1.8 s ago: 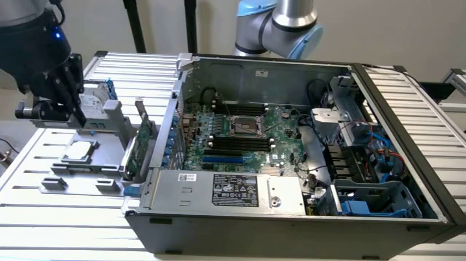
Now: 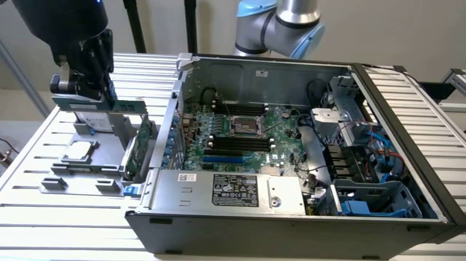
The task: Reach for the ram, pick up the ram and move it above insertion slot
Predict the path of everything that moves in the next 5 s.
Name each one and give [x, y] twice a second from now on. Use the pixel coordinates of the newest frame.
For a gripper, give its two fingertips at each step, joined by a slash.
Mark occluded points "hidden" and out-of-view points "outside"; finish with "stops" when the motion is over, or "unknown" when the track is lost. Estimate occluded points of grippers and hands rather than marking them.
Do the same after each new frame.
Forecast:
green RAM stick: [100, 106] [111, 104] [122, 101] [133, 99] [143, 97] [154, 94] [164, 91] [175, 89] [186, 87] [196, 87] [207, 86]
gripper: [109, 106]/[108, 108] [122, 106]/[121, 107] [134, 105]/[133, 107] [143, 101]/[142, 103] [150, 96]/[150, 98] [159, 92]/[158, 94] [171, 91]/[170, 92] [182, 90]/[182, 91] [193, 89]/[193, 91] [203, 89]/[203, 90] [213, 88]/[213, 89]

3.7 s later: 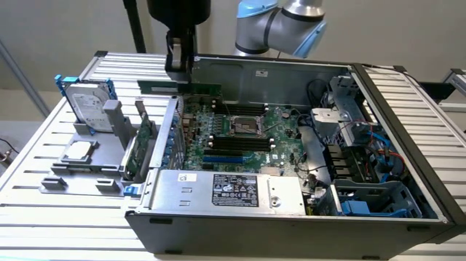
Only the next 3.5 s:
green RAM stick: [179, 88] [190, 87] [200, 87] [211, 86] [219, 84] [226, 82] [234, 80] [240, 78]
gripper: [187, 89]/[187, 91] [197, 89]/[197, 90] [207, 88]/[207, 90] [218, 88]/[218, 89] [229, 87]/[229, 88] [239, 85]/[239, 86] [245, 82]/[245, 83] [247, 80]/[248, 81]

